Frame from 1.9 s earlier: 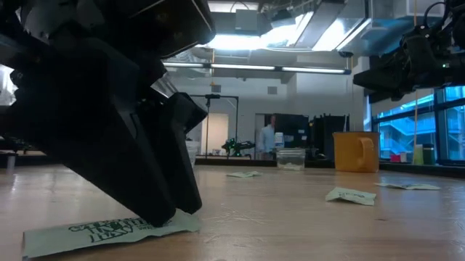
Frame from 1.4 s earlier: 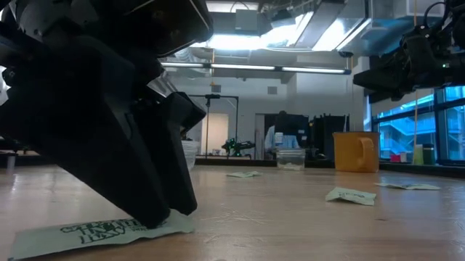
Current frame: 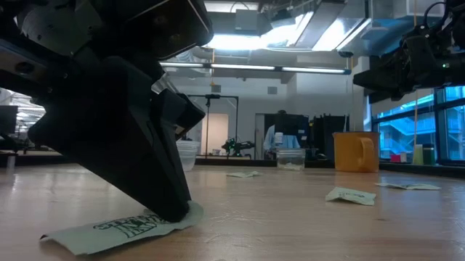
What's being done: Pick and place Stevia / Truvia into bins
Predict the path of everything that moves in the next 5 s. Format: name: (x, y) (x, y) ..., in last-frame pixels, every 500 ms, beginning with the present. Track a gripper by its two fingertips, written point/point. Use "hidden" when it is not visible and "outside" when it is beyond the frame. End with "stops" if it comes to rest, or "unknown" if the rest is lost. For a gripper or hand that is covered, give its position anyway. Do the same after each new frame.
green sweetener packet: (122, 229) (147, 162) (172, 96) (180, 86) (177, 116) (174, 145) (172, 157) stops
robot's left gripper: (165, 222)/(165, 223) (165, 127)/(165, 127) (189, 46)/(189, 46) (173, 91)/(173, 91) (169, 125)/(169, 125) (174, 143)/(175, 143) (175, 134)/(180, 132) (182, 54)/(186, 48) (159, 11)/(161, 4) (145, 20)/(146, 13) (143, 34)/(145, 27)
robot's right gripper: (351, 81)/(351, 84) (351, 81)/(351, 84) (351, 81)/(351, 84) (351, 81)/(351, 84) (351, 81)/(351, 85) (351, 81)/(351, 85) (351, 81)/(351, 84) (360, 37)/(357, 44) (331, 13)/(327, 19) (263, 51)/(259, 52) (266, 141)/(256, 137)

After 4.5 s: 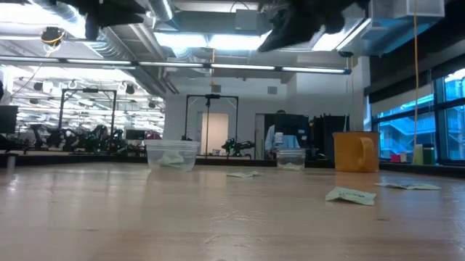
robot's left gripper: (145, 20)/(146, 13) (143, 34)/(145, 27) (142, 36)/(145, 29) (140, 42)/(143, 36) (139, 44)/(142, 39) (139, 44)/(142, 39) (139, 44)/(142, 38) (139, 45)/(142, 39) (144, 57)/(147, 51) stops
robot's right gripper: (263, 51)/(259, 52) (266, 141)/(256, 137) (262, 176)/(253, 170) (259, 179)/(250, 174) (263, 184)/(256, 180) (251, 179)/(246, 177) (257, 183)/(255, 182) (258, 182)/(258, 182) (241, 149)/(241, 149) (246, 152)/(244, 151) (246, 152)/(240, 148)

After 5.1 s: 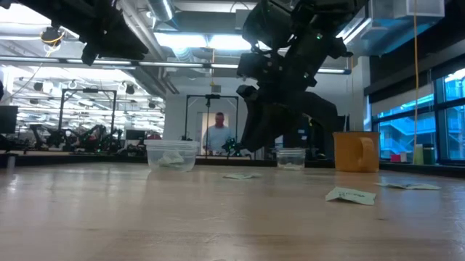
green sweetener packet: (242, 176) (242, 176) (242, 176) (242, 176) (241, 176) (240, 175) (226, 146) (202, 109) (166, 87) (165, 138) (165, 146)
robot's right gripper: (246, 152)/(240, 148) (248, 156)/(242, 152) (244, 155)/(239, 154) (245, 157)/(241, 155) (247, 175)/(243, 172) (251, 183)/(248, 182) (249, 180)/(248, 179) (200, 94)/(200, 94) (169, 85)/(170, 85) (170, 140)/(170, 139) (170, 140)/(171, 139)

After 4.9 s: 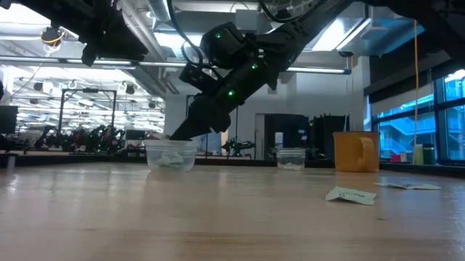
green sweetener packet: (164, 137) (167, 156) stops
green sweetener packet: (408, 186) (408, 186) (408, 186) (408, 186) (408, 186) (408, 186) (408, 186) (408, 185) (382, 161) (297, 99) (199, 51)
robot's right gripper: (170, 140)/(170, 139) (174, 139)/(176, 136) (205, 62)/(204, 63) (336, 68)/(325, 74) (425, 127)/(409, 132) (415, 171)/(400, 170) (418, 189)/(403, 187) (423, 200)/(412, 198) (410, 190)/(406, 189) (262, 62)/(261, 62) (205, 52)/(205, 52)

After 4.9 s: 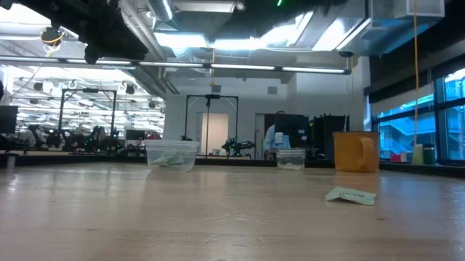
green sweetener packet: (207, 38) (175, 99) (171, 134) (174, 136) (174, 144) (173, 151) stops
green sweetener packet: (351, 196) (351, 196) (351, 196) (351, 196) (351, 196) (351, 196) (351, 196) (349, 195) (341, 194) (337, 194) (337, 193)
robot's right gripper: (210, 36)/(210, 36) (180, 101)/(180, 101) (176, 133)/(176, 133) (181, 134)/(182, 134) (181, 133)/(183, 132) (247, 93)/(241, 93) (312, 97)/(299, 100) (356, 165)/(337, 164) (342, 199)/(324, 195) (352, 213)/(336, 209) (344, 212)/(342, 212)

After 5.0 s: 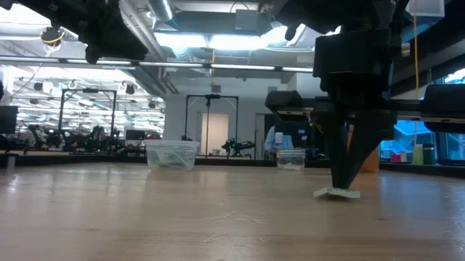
green sweetener packet: (337, 193) (263, 131) (197, 87) (172, 112) (174, 136) (173, 138) (171, 153) stops
robot's left gripper: (145, 57)/(148, 53) (145, 57)/(148, 52) (140, 58)/(140, 52) (138, 49)/(137, 42) (138, 49)/(137, 42) (138, 49)/(137, 42) (138, 49)/(137, 42) outside outside (110, 2)/outside (122, 29)/(119, 21)
robot's right gripper: (344, 212)/(342, 212) (301, 165)/(301, 165) (198, 84)/(198, 84) (173, 114)/(173, 114) (178, 137)/(178, 137) (178, 137)/(178, 137) (178, 135)/(179, 134) (215, 34)/(215, 37) (299, 1)/(297, 7) outside/(345, 6) (350, 17)/(347, 23)

